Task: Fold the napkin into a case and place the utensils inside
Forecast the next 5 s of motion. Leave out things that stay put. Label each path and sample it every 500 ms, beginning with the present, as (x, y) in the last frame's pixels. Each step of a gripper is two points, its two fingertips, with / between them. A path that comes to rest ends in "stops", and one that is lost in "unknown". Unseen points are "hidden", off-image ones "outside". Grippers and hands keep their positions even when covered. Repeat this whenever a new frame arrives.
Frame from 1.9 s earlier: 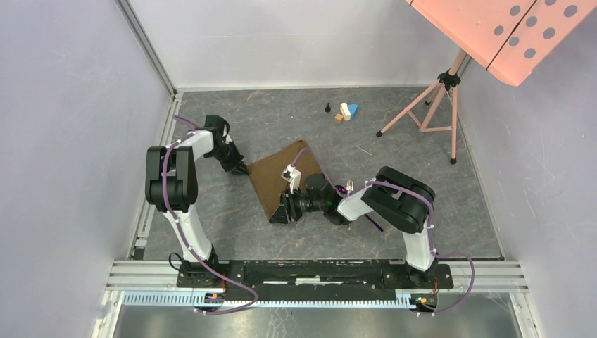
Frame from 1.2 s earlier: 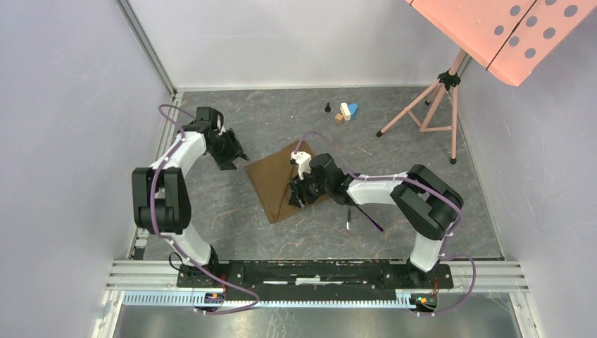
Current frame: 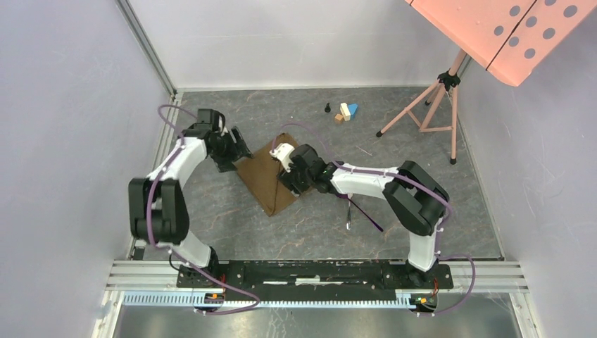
robot's left gripper: (237, 167)/(253, 157) (209, 160)/(225, 146) (211, 165)/(227, 151) (212, 166)/(228, 152) (211, 165)/(228, 151) (226, 177)/(239, 161) (244, 191)/(251, 172) (246, 187)/(251, 174) (247, 181)/(247, 181) stops
robot's right gripper: (289, 188)/(300, 175) (256, 204)/(264, 195) (258, 208)/(265, 198) (260, 211)/(268, 201) (262, 211)/(268, 204) (269, 205)/(269, 205) (267, 199)/(267, 199) (266, 201)/(266, 201) (267, 207)/(267, 207) (261, 214)/(268, 204) (266, 206)/(266, 206)

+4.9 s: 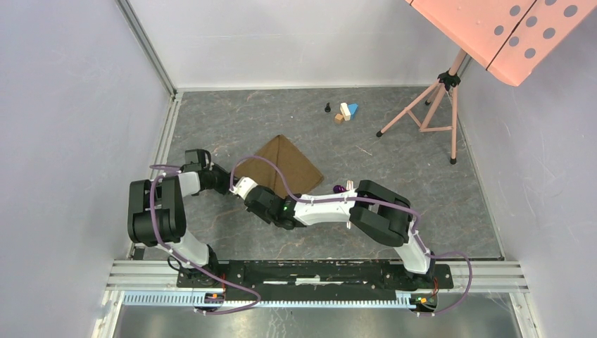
brown napkin: (278, 175) (251, 182) (208, 208) (243, 198) (260, 193) (262, 192) stops
robot's left gripper: (246, 182)/(246, 182) (217, 179)/(217, 179) (197, 182)/(197, 182) (269, 169)/(269, 169) (267, 156)/(285, 152) (239, 171)/(258, 164) (232, 172)/(248, 164) (215, 183)/(225, 174) (219, 188)/(226, 180) (219, 187)/(224, 181) (215, 181)/(222, 174)
robot's right gripper: (266, 206)/(266, 206) (241, 208)/(241, 208) (228, 215)/(228, 215) (285, 199)/(285, 199) (298, 204)/(307, 197) (291, 200)/(298, 195) (291, 194)/(305, 184) (278, 162)/(289, 156) (274, 158)/(283, 155) (281, 153)/(281, 153) (280, 158)/(292, 152)

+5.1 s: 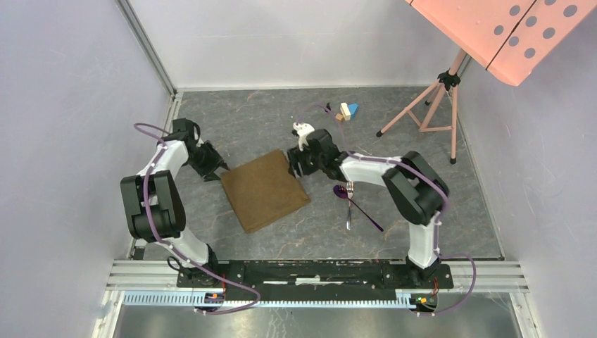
brown napkin: (265, 190) (269, 190) (274, 190) (277, 190) stops
robot's left gripper: (220, 177)/(229, 169) (230, 175)/(242, 166) (238, 180)/(250, 170) (212, 165)/(231, 152) (192, 166)/(212, 150) (194, 166)/(215, 150) (196, 166)/(216, 150) (196, 166)/(216, 150) (208, 172)/(226, 156) (234, 207)/(245, 187) (238, 209)/(246, 190)
robot's right gripper: (289, 171)/(302, 163) (307, 196)/(315, 191) (317, 184)/(325, 177) (286, 188)/(301, 170) (266, 228)/(275, 213) (267, 232)/(274, 220) (270, 234)/(276, 223) (272, 225)/(272, 225) (274, 218)/(274, 218) (284, 214)/(284, 214) (283, 215)/(284, 214)

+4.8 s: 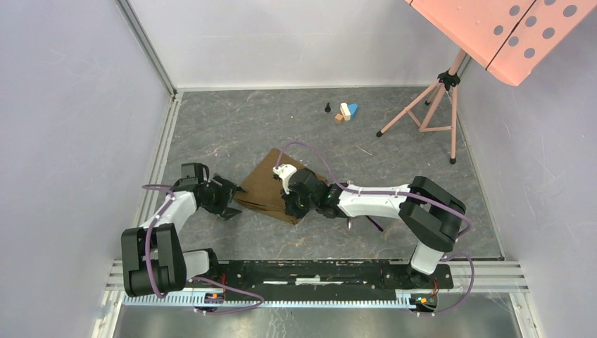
robot's left gripper: (240, 209)/(247, 192) (229, 198)/(239, 180) (225, 202)/(238, 184) (225, 204)/(238, 186) (224, 204)/(238, 186) (225, 204)/(238, 185) (236, 210)/(248, 193) (245, 211)/(253, 195) (250, 204)/(253, 198) (239, 206)/(239, 206) (242, 196)/(242, 196)
robot's right gripper: (286, 211)/(286, 211) (273, 231)/(282, 215) (275, 232)/(282, 218) (277, 230)/(283, 219) (280, 232)/(285, 222) (280, 224)/(280, 224) (287, 215)/(287, 215) (286, 214)/(286, 214) (286, 216)/(286, 216) (275, 233)/(275, 233) (278, 230)/(278, 230)

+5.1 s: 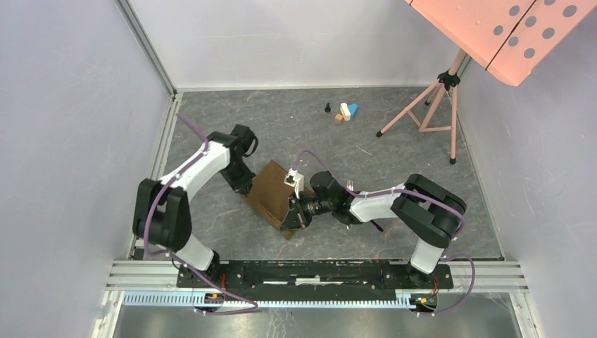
robot's left gripper: (246, 193)/(246, 193) (257, 189)/(257, 189) (261, 188)/(261, 188) (259, 185)/(259, 185) (261, 185)/(261, 185) (256, 174)/(268, 167) (248, 184)/(248, 184) (248, 179)/(248, 179) stops
robot's right gripper: (281, 229)/(281, 229) (287, 226)/(287, 226) (292, 222)/(293, 222) (291, 223)/(298, 214) (291, 213)/(291, 213) (290, 209)/(290, 209) (288, 207)/(288, 207) (286, 205)/(286, 205) (286, 205)/(286, 205) (286, 206)/(286, 206) (255, 189)/(261, 180)

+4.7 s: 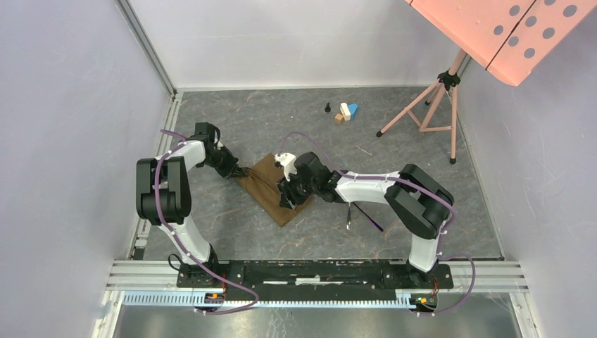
robot's left gripper: (247, 174)/(247, 174) (247, 176)/(247, 176) (248, 174)/(249, 173) (249, 182)/(249, 182) (249, 183)/(249, 183) (248, 178)/(248, 178) (249, 174)/(249, 174) (251, 173)/(252, 171) (252, 187)/(256, 183) (242, 194)/(252, 185) (246, 196)/(257, 187)
robot's right gripper: (280, 204)/(286, 198) (250, 192)/(252, 190) (252, 198)/(254, 196) (257, 203)/(259, 201) (275, 219)/(277, 217) (278, 222)/(280, 220) (277, 222)/(278, 220) (276, 221)/(279, 218) (282, 213)/(283, 211) (285, 198)/(292, 190) (299, 191)/(303, 189)

